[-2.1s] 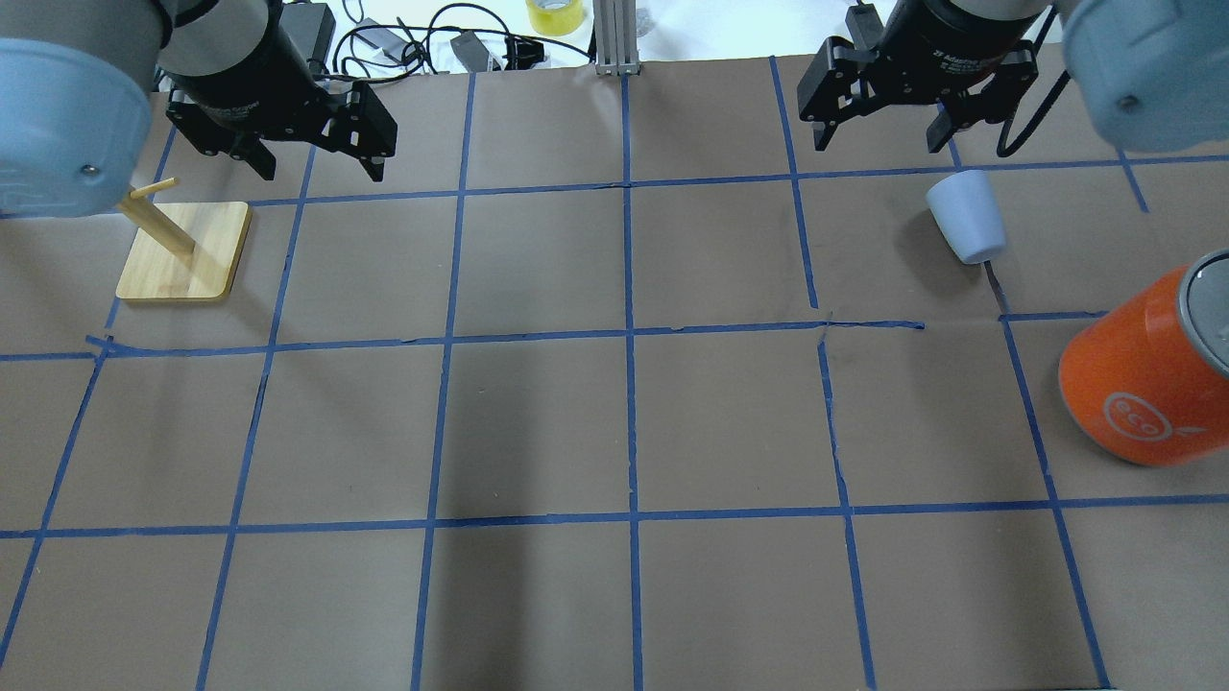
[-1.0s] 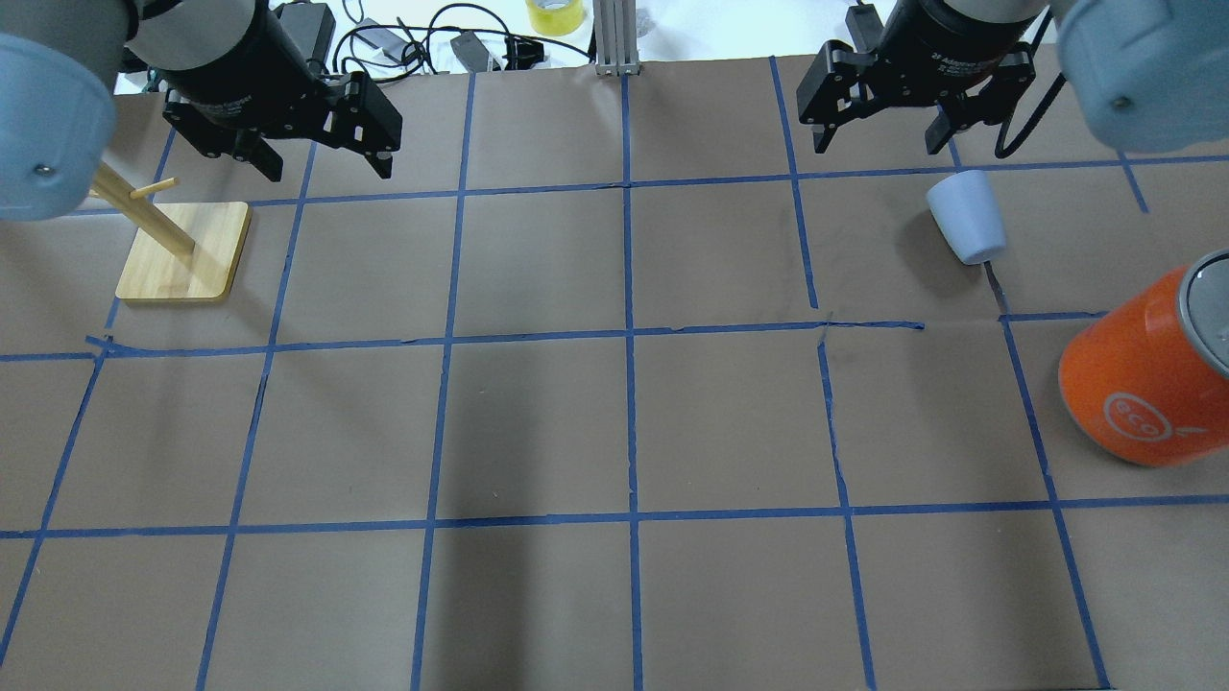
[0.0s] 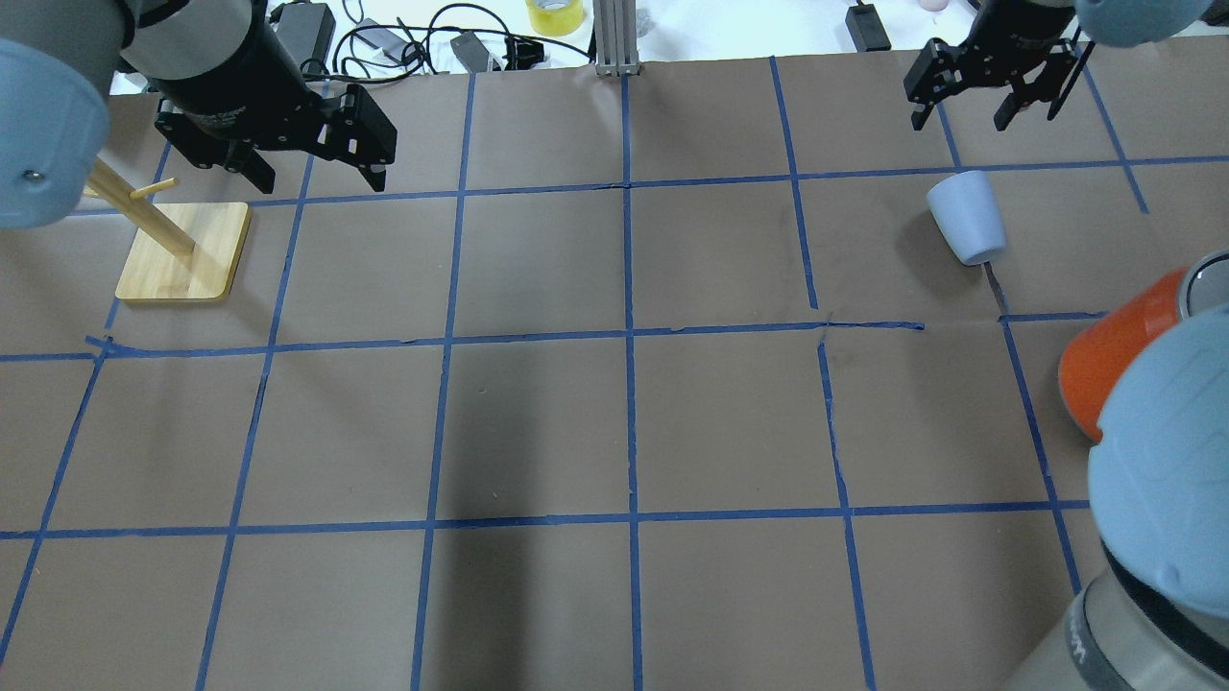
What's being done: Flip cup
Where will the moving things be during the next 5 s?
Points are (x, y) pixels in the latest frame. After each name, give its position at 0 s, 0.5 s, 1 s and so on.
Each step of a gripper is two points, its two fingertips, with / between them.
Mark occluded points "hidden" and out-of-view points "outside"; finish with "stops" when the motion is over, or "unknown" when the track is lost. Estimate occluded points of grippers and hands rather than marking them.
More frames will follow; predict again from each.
pale blue cup: (968, 215) (968, 215) (950, 212) (922, 208) (775, 209) (658, 232) (593, 263) (563, 292) stops
robot's left gripper: (277, 185)/(377, 182) (278, 187)/(378, 183) (279, 186)/(379, 183) (279, 187)/(379, 183) (280, 187)/(379, 184) (280, 187)/(379, 184) (280, 187)/(379, 183) (280, 187)/(379, 184) (280, 187)/(379, 184) (291, 177)/(390, 170) (354, 180)/(435, 157)
robot's right gripper: (922, 119)/(1000, 120) (959, 183)/(1027, 174) (938, 221)/(999, 211) (917, 217)/(968, 206) (749, 218)/(790, 190) (626, 249)/(646, 203) (582, 287)/(581, 236) (582, 313)/(579, 253) (636, 262)/(638, 193) (792, 219)/(823, 147) (832, 192)/(920, 152)

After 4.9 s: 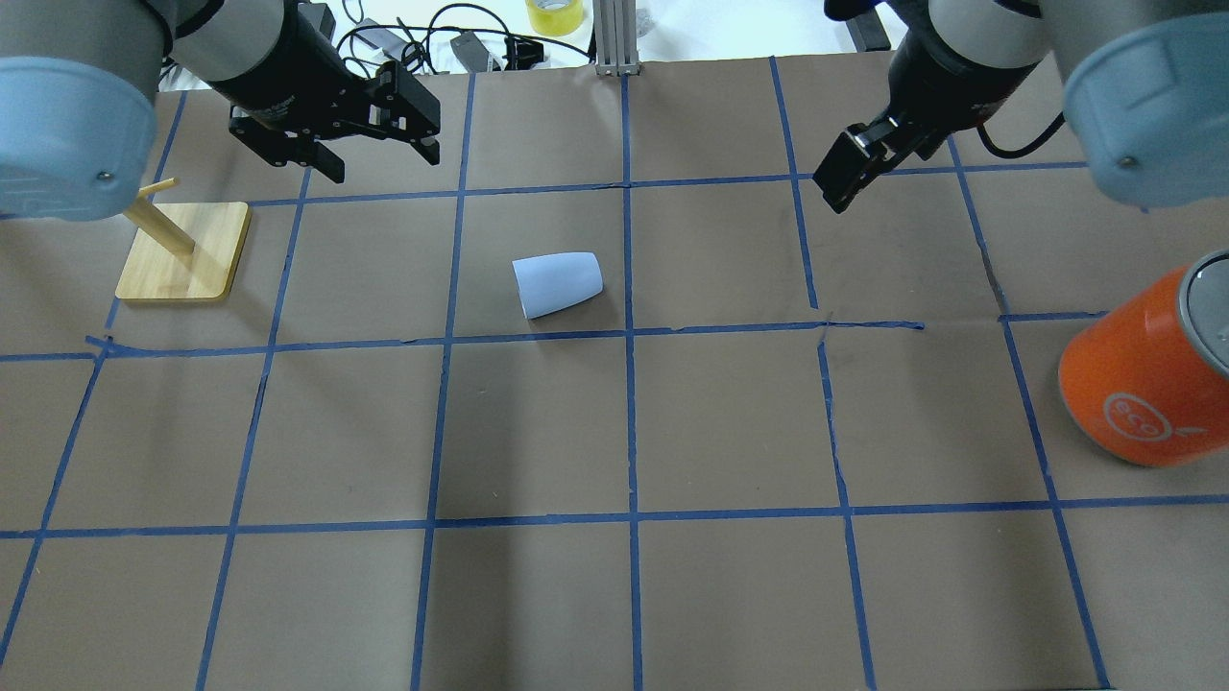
pale blue cup: (557, 284) (559, 288) (559, 288) (559, 288) (559, 288) (559, 288) (560, 285) (554, 279) (547, 238) (501, 218) (423, 220)
robot's left gripper: (347, 175)/(433, 156) (403, 220)/(461, 180) (459, 252)/(502, 209) (484, 273)/(521, 229) (503, 284)/(536, 239) (522, 299)/(555, 255) (532, 280)/(554, 247) (542, 253)/(546, 247) (539, 206)/(541, 202) (503, 180)/(505, 178) (431, 188)/(434, 187)
robot's right gripper: (835, 198)/(916, 151) (822, 184)/(930, 180) (835, 189)/(945, 194) (850, 188)/(960, 194) (846, 186)/(955, 193) (849, 190)/(960, 196) (848, 192)/(958, 197) (846, 196)/(956, 201) (848, 205)/(958, 210) stops

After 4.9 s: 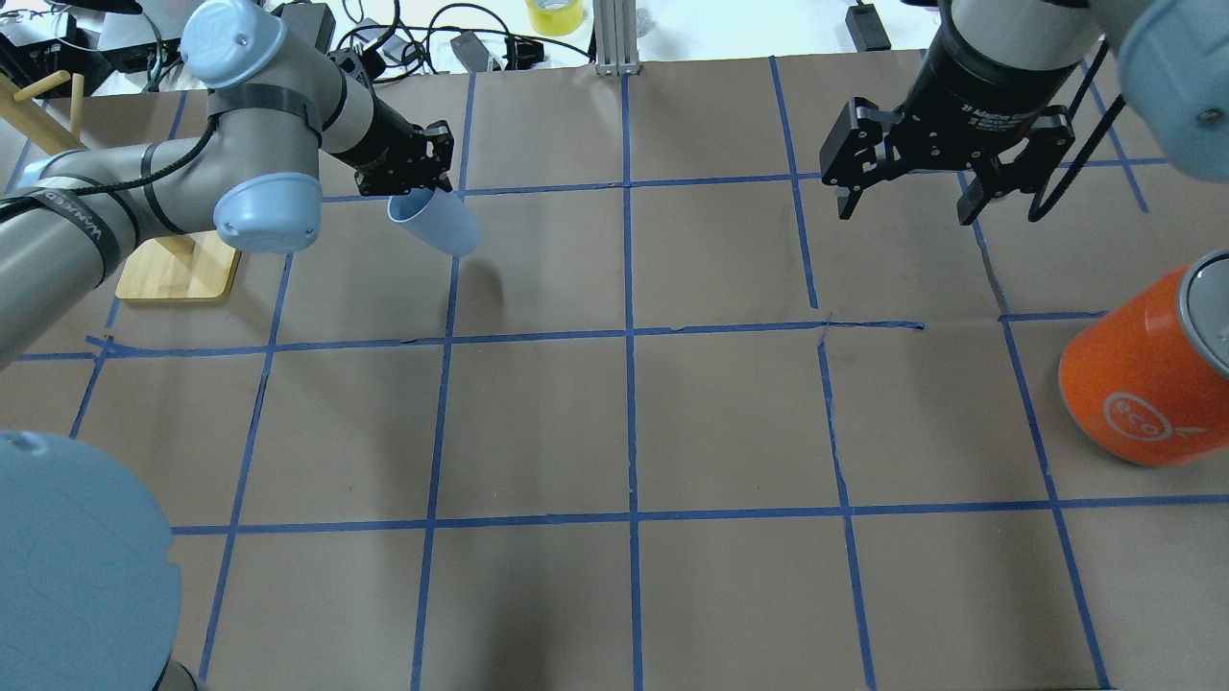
pale blue cup: (434, 221) (366, 215) (348, 215) (352, 218) stops
robot's left gripper: (443, 187)/(446, 185) (385, 189)/(389, 188) (370, 190)/(374, 190) (371, 190)/(375, 190) (375, 198)/(379, 198) (355, 204)/(397, 203) (331, 199)/(400, 199) (306, 200)/(389, 202) (269, 192)/(368, 199) (235, 199)/(341, 207) (234, 206)/(340, 212)

